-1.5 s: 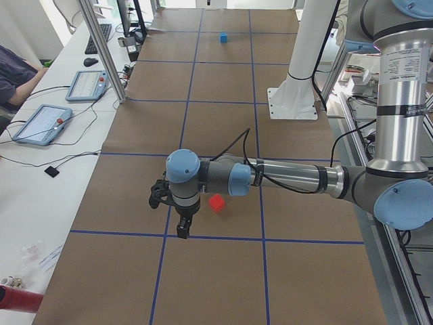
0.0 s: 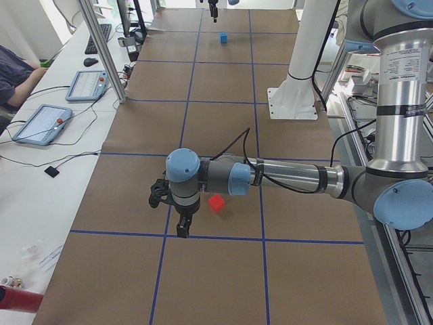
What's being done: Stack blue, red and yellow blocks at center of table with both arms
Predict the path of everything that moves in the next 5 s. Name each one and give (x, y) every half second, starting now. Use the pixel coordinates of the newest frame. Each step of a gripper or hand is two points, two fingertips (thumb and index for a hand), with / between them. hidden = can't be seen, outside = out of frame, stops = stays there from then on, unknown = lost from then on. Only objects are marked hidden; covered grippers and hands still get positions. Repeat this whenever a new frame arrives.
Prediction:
blue block: (223, 38) (223, 38) (223, 38) (223, 38) (220, 41) (213, 49) (210, 63) (209, 86) (208, 96) stops
human hand: (47, 68)/(49, 70) (42, 61)/(45, 64) (38, 53)/(41, 57) (36, 48)/(38, 52) (34, 46)/(37, 50) (35, 48)/(38, 52) (35, 50)/(38, 54) (35, 51)/(38, 55) (36, 50)/(39, 54) (39, 50)/(41, 54) (41, 50)/(44, 54)
robot's right gripper: (216, 23)/(213, 17) (220, 32)/(217, 26) (224, 37)/(220, 31) (225, 39)/(222, 33) (223, 39)/(221, 35) (211, 40)/(210, 36) (209, 70)/(209, 65) (208, 91)/(208, 86) (208, 98)/(208, 92) (206, 100)/(207, 92) (195, 79)/(198, 71)

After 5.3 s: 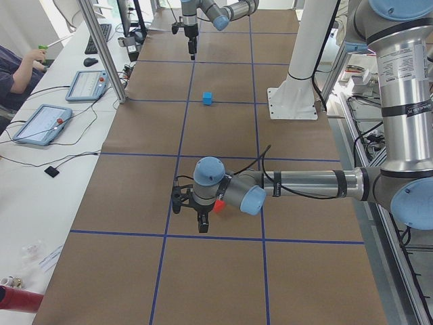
red block: (216, 203) (216, 203) (216, 203) (216, 203) (216, 203) (216, 202) (201, 159) (206, 108) (206, 88) stops
robot's left gripper: (200, 229)/(199, 206) (212, 219)/(205, 200) (219, 211)/(211, 194) (221, 210)/(213, 194) (220, 210)/(213, 194) (218, 204)/(214, 194) (202, 167)/(201, 158) (205, 107)/(206, 100) (206, 88)/(208, 83) (205, 89)/(207, 83) (205, 92)/(207, 86)
robot's right gripper: (193, 62)/(195, 55) (190, 45)/(191, 39) (190, 42)/(191, 36) (190, 42)/(191, 36) (191, 45)/(192, 38) (192, 45)/(192, 38) (191, 42)/(192, 36) (192, 36)/(192, 30) stops

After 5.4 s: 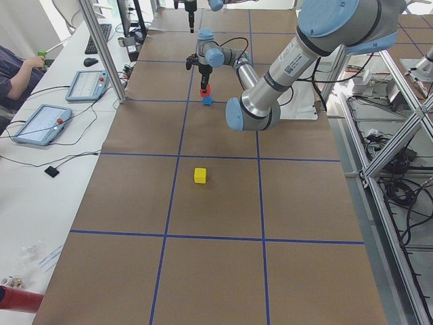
yellow block: (200, 175) (200, 175) (200, 175) (200, 175) (200, 175) (200, 175) (200, 175) (200, 175) (198, 164) (192, 127) (196, 108)
human hand: (41, 57)/(44, 61) (42, 59)/(45, 63) (43, 62)/(46, 65) (44, 64)/(47, 68) (43, 63)/(46, 67) (41, 61)/(45, 66) (40, 60)/(44, 64) (48, 58)/(51, 63) (55, 58)/(59, 63) (58, 61)/(63, 65) (58, 60)/(63, 64)
robot's left gripper: (205, 94)/(206, 88) (202, 91)/(205, 81) (194, 101)/(199, 90) (202, 149)/(208, 136) (202, 168)/(208, 154) (200, 175)/(206, 161) (198, 178)/(203, 164) (197, 183)/(202, 170) (197, 174)/(200, 167) (191, 121)/(192, 115) (199, 88)/(201, 82)

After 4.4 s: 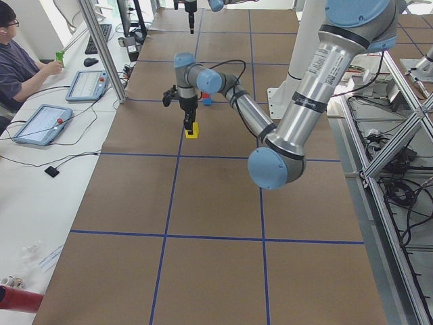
yellow block: (191, 130) (196, 111) (200, 91) (203, 82) stops
human hand: (58, 61)/(63, 65) (58, 60)/(63, 64) (59, 59)/(63, 63) (59, 59)/(63, 63) (58, 59)/(63, 63) (58, 59)/(62, 63) (57, 59)/(61, 63) (57, 58)/(61, 63) (54, 58)/(58, 63) (46, 56)/(51, 61) (41, 57)/(47, 62)
robot's left gripper: (191, 129)/(193, 123) (197, 90)/(199, 85) (202, 85)/(203, 79) (203, 87)/(204, 81) (204, 88)/(204, 82) (203, 88)/(204, 82) (202, 86)/(203, 77) (198, 77)/(201, 67) (184, 119)/(190, 107) (166, 179)/(179, 163) (169, 216)/(181, 196)
robot's right gripper: (193, 35)/(193, 29) (193, 34)/(193, 28) (193, 34)/(193, 28) (193, 34)/(193, 28) (193, 35)/(193, 28) (193, 35)/(193, 29) (193, 35)/(193, 29) (193, 33)/(193, 26) (192, 28)/(192, 21) (196, 20)/(197, 13) (199, 12)/(200, 6)

